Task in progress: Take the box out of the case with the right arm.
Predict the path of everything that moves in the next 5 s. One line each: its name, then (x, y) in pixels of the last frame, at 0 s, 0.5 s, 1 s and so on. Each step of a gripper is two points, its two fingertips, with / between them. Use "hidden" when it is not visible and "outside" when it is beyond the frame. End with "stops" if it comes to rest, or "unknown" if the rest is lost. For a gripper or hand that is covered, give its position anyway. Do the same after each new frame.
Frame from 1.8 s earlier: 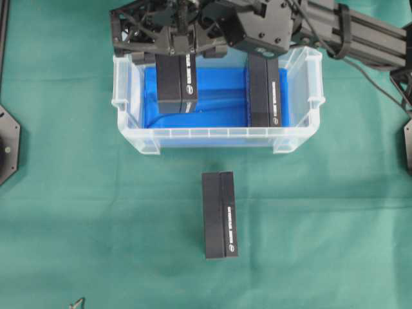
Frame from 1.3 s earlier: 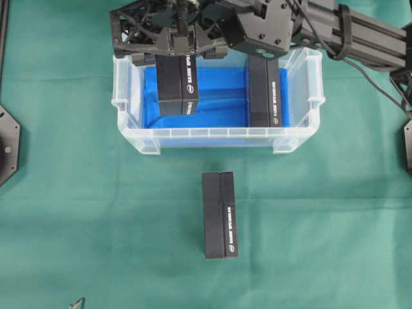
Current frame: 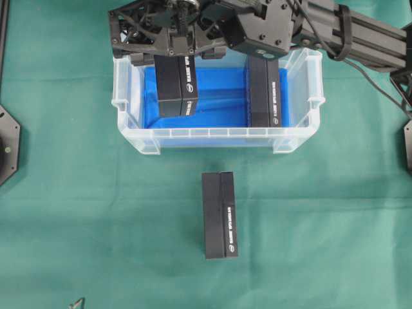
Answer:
black box with white lettering: (175, 55) (174, 61) (171, 96) (171, 164) (171, 195) (170, 194) (169, 201) (168, 211) (168, 215) stops
robot's right gripper: (152, 50)/(193, 51) (152, 50)/(193, 51) (147, 79)/(189, 79) (145, 153)/(188, 153) (145, 188)/(189, 187) (145, 186)/(189, 185) (145, 197)/(188, 195) (145, 210)/(182, 208) (149, 212)/(183, 213) stops

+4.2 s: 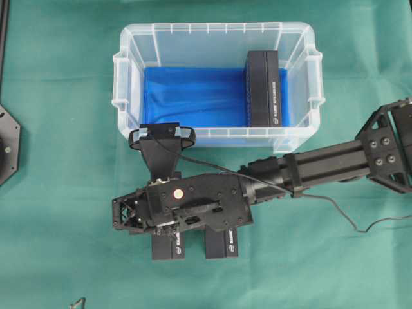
robot's right gripper: (151, 212)/(184, 213) (151, 212)/(185, 213) (146, 213)/(188, 214) (141, 215)/(184, 215) (145, 211)/(190, 211) (145, 199)/(193, 199) (164, 193)/(212, 189) (245, 187)/(293, 185) (325, 189)/(372, 188) (363, 181)/(409, 180) (356, 170)/(401, 169)

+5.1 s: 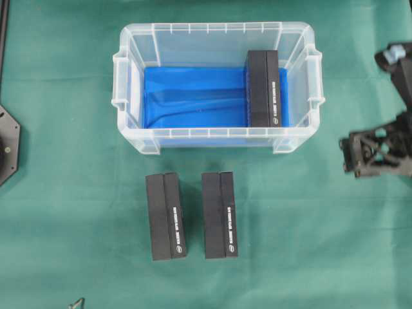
robot's right gripper: (353, 159)/(399, 158) (352, 91)/(397, 89) (353, 75)/(398, 74) (354, 76)/(398, 75) (306, 71)/(349, 71) (248, 70)/(290, 66) (248, 70)/(291, 68) (250, 72)/(294, 71) stops

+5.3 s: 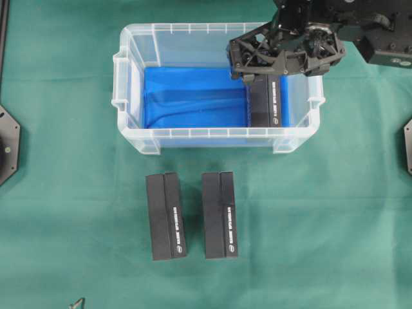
black box with white lettering: (263, 89) (263, 89) (263, 89) (264, 89) (265, 89) (266, 89) (267, 84) (273, 71) (278, 59) stops
robot's right gripper: (250, 73)/(293, 72) (245, 81)/(292, 80) (245, 91)/(290, 89) (242, 95)/(285, 93) (250, 95)/(281, 94) (250, 95)/(281, 94) (250, 91)/(282, 90) (253, 71)/(288, 71) (260, 46)/(300, 46) (262, 42)/(302, 42) (262, 42)/(303, 42)

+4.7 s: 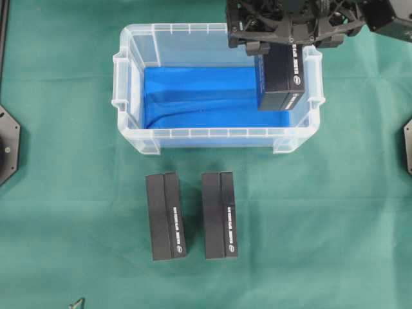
black box with white lettering: (279, 56) (280, 56) (280, 57) (280, 57) (280, 85) (282, 120) (294, 186) (302, 199) (298, 205) (294, 211) (284, 215)
robot's right gripper: (262, 42)/(302, 42) (262, 42)/(303, 42) (262, 42)/(303, 42) (262, 43)/(303, 43) (260, 51)/(301, 51) (263, 111)/(305, 111) (278, 187)/(322, 186) (284, 194)/(328, 193) (286, 194)/(329, 195) (279, 208)/(315, 210) (273, 212)/(306, 214)

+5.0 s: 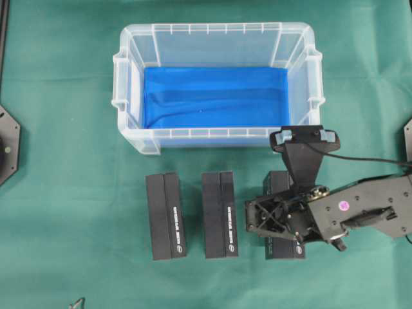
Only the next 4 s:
robot's right gripper: (273, 212)/(306, 214) (272, 212)/(305, 215) (270, 210)/(313, 214) (266, 212)/(310, 216) (278, 200)/(329, 202) (288, 196)/(339, 198) (336, 183)/(387, 186) (371, 181)/outside (371, 137)/outside

